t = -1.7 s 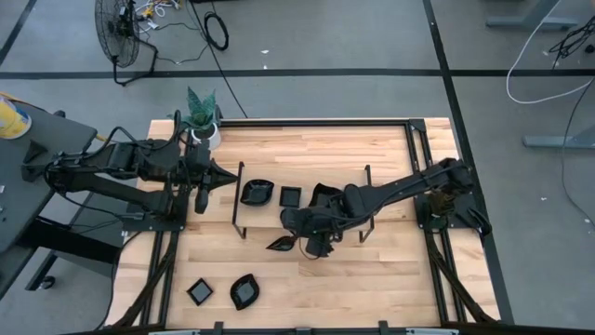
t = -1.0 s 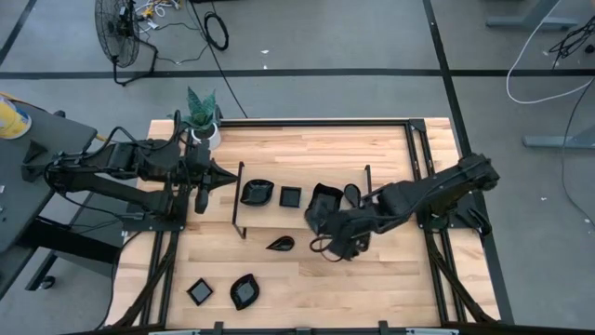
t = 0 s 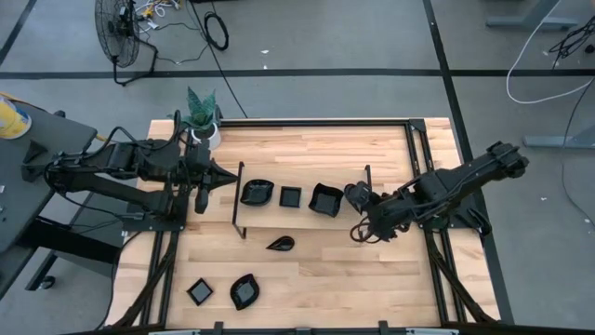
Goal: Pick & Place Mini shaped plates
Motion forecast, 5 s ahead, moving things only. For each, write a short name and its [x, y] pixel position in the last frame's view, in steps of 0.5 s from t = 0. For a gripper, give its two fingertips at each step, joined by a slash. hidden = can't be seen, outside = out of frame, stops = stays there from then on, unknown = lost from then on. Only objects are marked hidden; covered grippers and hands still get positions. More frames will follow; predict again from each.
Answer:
robot's left gripper: [238, 179]/[238, 180] [238, 177]/[238, 179] [238, 177]/[238, 179] [238, 177]/[238, 179] [232, 191]/[232, 192] [220, 224]/[219, 225] [218, 260]/[218, 261] [229, 265]/[227, 271] [239, 260]/[239, 270] [233, 264]/[236, 281] [234, 277]/[240, 295]
robot's right gripper: [363, 209]/[363, 209] [361, 206]/[361, 206] [359, 205]/[359, 204] [361, 206]/[357, 203] [353, 206]/[348, 194] [343, 199]/[342, 181] [342, 196]/[343, 177] [349, 227]/[347, 208] [382, 196]/[382, 194] [404, 184]/[404, 183] [410, 176]/[410, 176]

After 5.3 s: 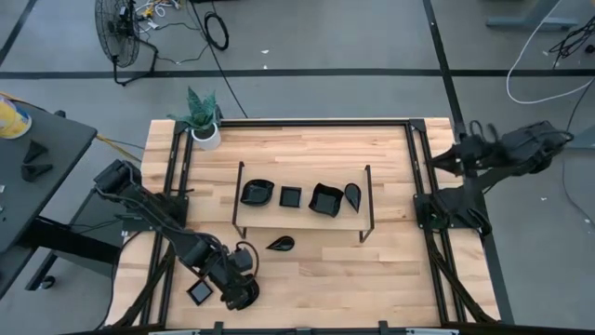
black leaf-shaped dish: [244, 291] [244, 291] [244, 291] [244, 291] [241, 295] [239, 305] [250, 284] [254, 252] [258, 219] [257, 194] [253, 188]
robot's left gripper: [237, 281]/[243, 298] [237, 281]/[243, 297] [232, 283]/[238, 298] [232, 287]/[235, 295] [232, 291]/[233, 293] [231, 299]/[231, 299] [241, 284]/[241, 284] [249, 248]/[249, 248] [250, 210]/[250, 210] [252, 182]/[252, 182] [252, 174]/[252, 174]
robot's right gripper: [422, 166]/[422, 165] [433, 156]/[433, 156] stops

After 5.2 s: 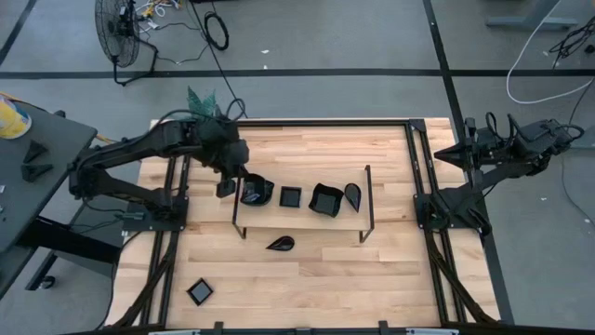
robot's left gripper: [250, 176]/[250, 176] [254, 180]/[254, 180] [254, 178]/[254, 180] [253, 176]/[253, 181] [240, 196]/[240, 201] [233, 225]/[232, 232] [213, 270]/[209, 277] [205, 279]/[199, 285] [205, 277]/[194, 287] [213, 283]/[203, 293] [211, 280]/[202, 289]

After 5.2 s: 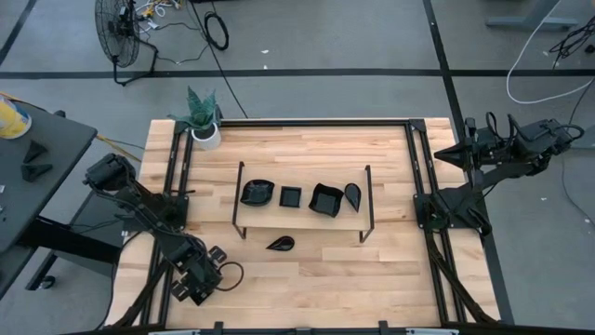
small black square dish: [200, 291] [199, 293] [198, 300] [210, 300] [241, 280] [268, 231] [272, 201] [282, 196] [289, 192] stops
robot's left gripper: [209, 283]/[200, 290] [205, 287]/[201, 290] [202, 294]/[202, 294] [211, 298]/[211, 298] [241, 274]/[241, 274] [264, 225]/[264, 225] [267, 193]/[267, 193] [277, 187]/[277, 187] [288, 184]/[288, 184] stops

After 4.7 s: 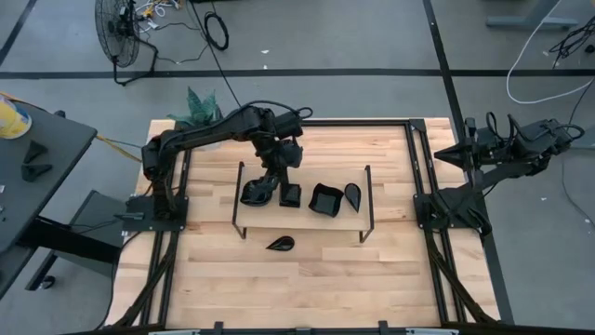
robot's left gripper: [288, 185]/[288, 185] [289, 185]/[288, 186] [289, 179]/[287, 184] [287, 178]/[285, 187] [270, 195]/[266, 206] [266, 222]/[261, 234] [270, 250]/[267, 263] [270, 272]/[269, 285] [273, 273]/[273, 285] [278, 263]/[277, 274] [272, 249]/[272, 259]

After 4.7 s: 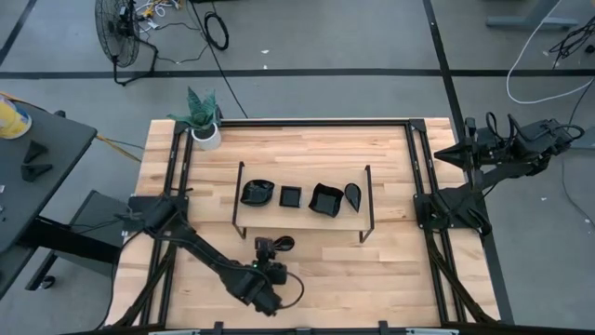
black teardrop-shaped dish: [282, 244] [281, 245] [280, 249] [290, 256] [314, 260] [333, 268] [343, 269] [341, 275] [340, 273] [342, 266] [346, 269]
robot's left gripper: [278, 255]/[278, 265] [272, 248]/[272, 258] [272, 256]/[272, 256] [279, 261]/[279, 262] [304, 263]/[304, 263] [322, 268]/[322, 268] [334, 267]/[334, 267] [330, 284]/[330, 284] [331, 280]/[331, 280] [331, 268]/[331, 268] [337, 268]/[337, 268]

